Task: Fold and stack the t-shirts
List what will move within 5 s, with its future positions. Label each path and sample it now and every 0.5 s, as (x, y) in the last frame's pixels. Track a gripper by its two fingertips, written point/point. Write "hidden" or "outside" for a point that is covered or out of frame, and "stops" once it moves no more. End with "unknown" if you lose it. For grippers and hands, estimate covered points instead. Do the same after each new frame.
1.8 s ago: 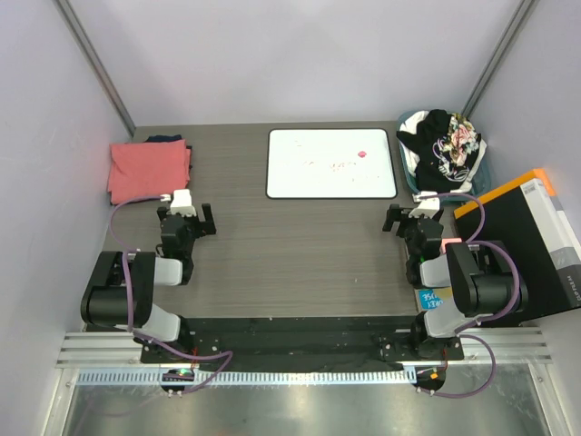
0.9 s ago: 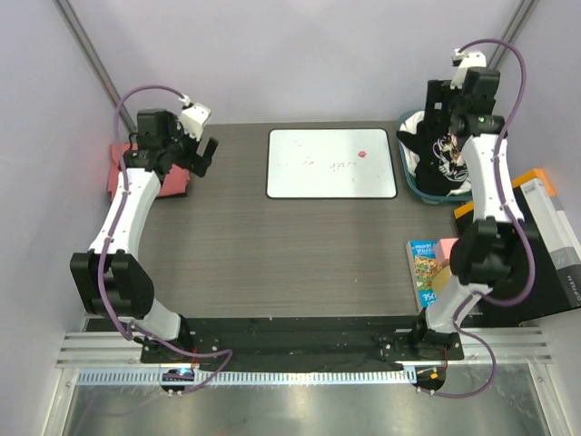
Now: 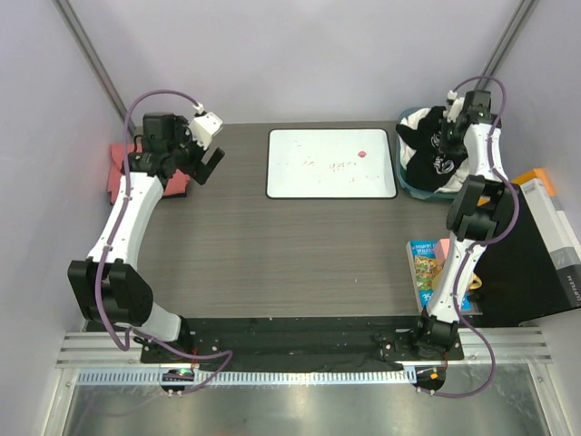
black floral t-shirt: (436, 148) (410, 98) (344, 142) (323, 171) (324, 174) (323, 174) (323, 174) (326, 172) (327, 171) (327, 170) (319, 167)
robot's left gripper: (188, 150)/(212, 170) (203, 153)/(226, 173) (210, 144)/(233, 163) (242, 172)/(255, 197) (247, 192)/(254, 218) (225, 200)/(232, 219) (234, 204)/(238, 218) (233, 197)/(233, 197) (229, 129)/(229, 129) (229, 136)/(229, 136) (226, 147)/(226, 147)
robot's right gripper: (440, 152)/(441, 152) (430, 70)/(432, 69) (376, 88)/(406, 63) (369, 170)/(389, 147) (358, 193)/(373, 169) (356, 191)/(372, 167) (356, 190)/(372, 166) (355, 193)/(370, 169) (353, 222)/(362, 201) (355, 215)/(359, 207) (361, 204)/(361, 204)

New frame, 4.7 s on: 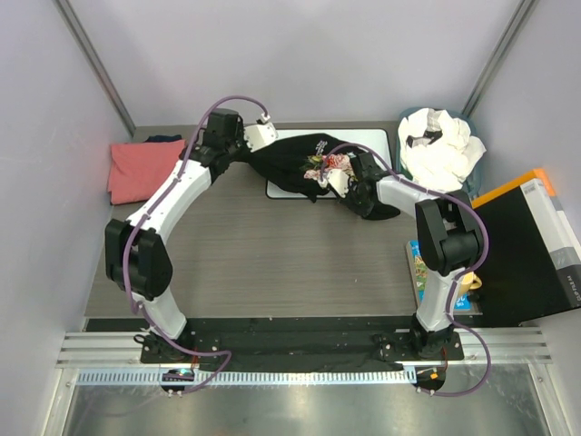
black floral t-shirt: (327, 170) (311, 164) (296, 159) (277, 158) (245, 181) (259, 189) (259, 189) (259, 189) (258, 188) (248, 178) (282, 139)
robot's left gripper: (228, 145)/(228, 145) (212, 124)/(212, 124) (155, 76)/(155, 76) (144, 84)/(144, 84) (161, 94)/(161, 94) (204, 128)/(204, 128) (194, 114)/(194, 114) (196, 115)/(196, 115) (189, 115)/(189, 115) (165, 108)/(165, 108) (152, 71)/(152, 71)
robot's right gripper: (358, 211)/(359, 209) (372, 149)/(372, 149) (433, 116)/(433, 116) (442, 110)/(445, 107) (360, 164)/(371, 141) (296, 231)/(298, 214) (258, 232)/(257, 214) (248, 233)/(245, 216) (257, 223)/(257, 223) (336, 150)/(336, 150) (403, 85)/(403, 85)

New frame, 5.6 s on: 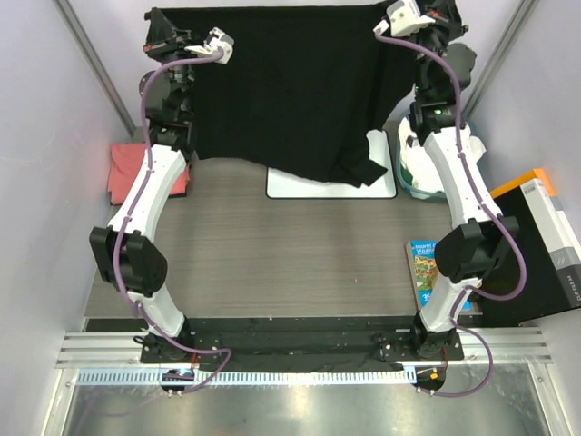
black floral t-shirt: (290, 87) (313, 118) (313, 176) (277, 94) (278, 102) (288, 176) (296, 206) (303, 169) (293, 60) (295, 148) (298, 207)
robot's left gripper: (151, 11)/(151, 11) (116, 75)/(116, 75) (146, 68)/(146, 68) (118, 5)/(118, 5) (121, 81)/(121, 81) (185, 224)/(185, 224) (188, 251)/(188, 251) (187, 131)/(187, 131) outside (176, 199)/(176, 199) (176, 245)/(176, 245)
robot's right gripper: outside (503, 25)/(503, 25) (454, 12)/(454, 12) outside (421, 112)/(421, 112) (408, 242)/(408, 242) (411, 250)/(411, 250) (411, 100)/(411, 100) outside (403, 211)/(403, 211) (408, 269)/(408, 269)

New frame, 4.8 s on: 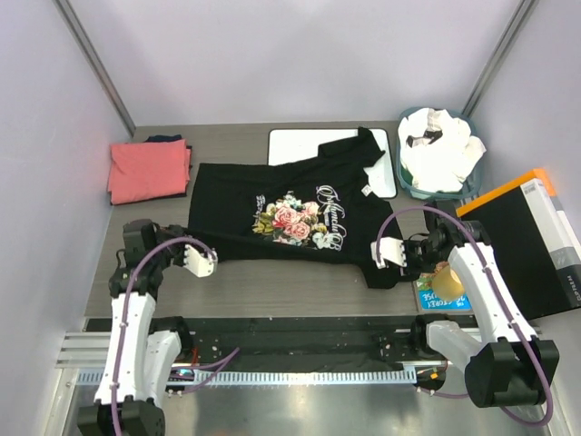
black floral t-shirt: (298, 207) (298, 207) (300, 178) (305, 121) (309, 65) (309, 108) (305, 207) (308, 159) (301, 156) (280, 167) (297, 212)
robot's left gripper: (177, 231)/(177, 231) (170, 254)/(170, 254) (173, 273)/(173, 273) (186, 176)/(186, 176) outside (195, 121)/(195, 121) (173, 205)/(173, 205) (212, 41)/(212, 41) outside (148, 180)/(148, 180) (134, 192)/(134, 192)
robot's right gripper: (406, 264)/(406, 264) (411, 254)/(411, 254) (407, 263)/(407, 263) (400, 164)/(400, 164) outside (408, 142)/(408, 142) (409, 224)/(409, 224) (426, 62)/(426, 62) outside (414, 189)/(414, 189) (433, 184)/(433, 184)

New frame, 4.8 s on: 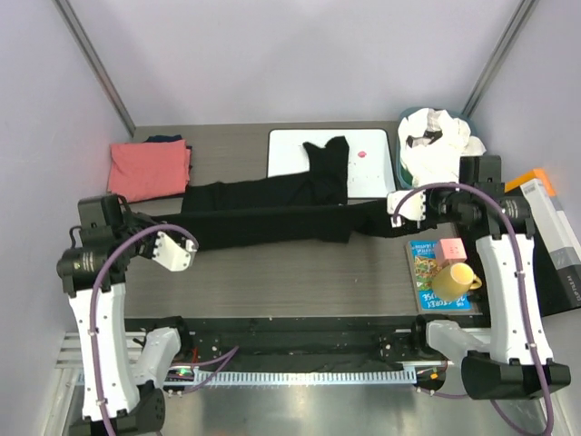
black floral t-shirt: (286, 207) (311, 219) (324, 229) (320, 233) (320, 232) (321, 230) (321, 217) (320, 204) (320, 200) stops
robot's left gripper: (144, 219)/(144, 219) (148, 155)/(148, 155) (244, 189)/(244, 189) (261, 210)/(259, 221) (263, 235)/(263, 235) (252, 243)/(252, 243) (236, 227)/(236, 227) (233, 187)/(233, 187) (202, 164)/(202, 164) (253, 142)/(260, 173) (302, 194)/(285, 217)
robot's right gripper: (423, 197)/(423, 197) (430, 142)/(430, 142) (409, 161)/(409, 161) (404, 195)/(410, 177) (402, 198)/(410, 177) (402, 184)/(411, 163) (403, 170)/(413, 150) (404, 168)/(414, 148) (406, 173)/(418, 153) (406, 180)/(419, 160) (403, 190)/(416, 172)

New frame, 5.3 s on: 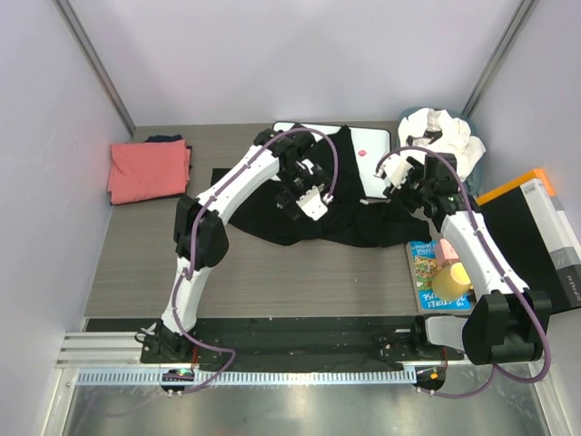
robot's left gripper: (321, 190)/(298, 211) (327, 210)/(302, 226) (327, 220)/(306, 233) (320, 224)/(306, 231) (312, 229)/(308, 231) (315, 228)/(306, 233) (323, 223)/(317, 227) (316, 226)/(316, 226) (303, 192)/(303, 192) (234, 177)/(234, 177) (213, 181)/(213, 181)
robot's right gripper: (404, 195)/(416, 176) (404, 198)/(417, 180) (407, 199)/(420, 181) (406, 199)/(419, 182) (404, 199)/(417, 183) (402, 200)/(414, 184) (402, 200)/(414, 184) (401, 200)/(413, 184) (395, 208)/(408, 188) (387, 221)/(396, 201) (393, 261)/(394, 239)

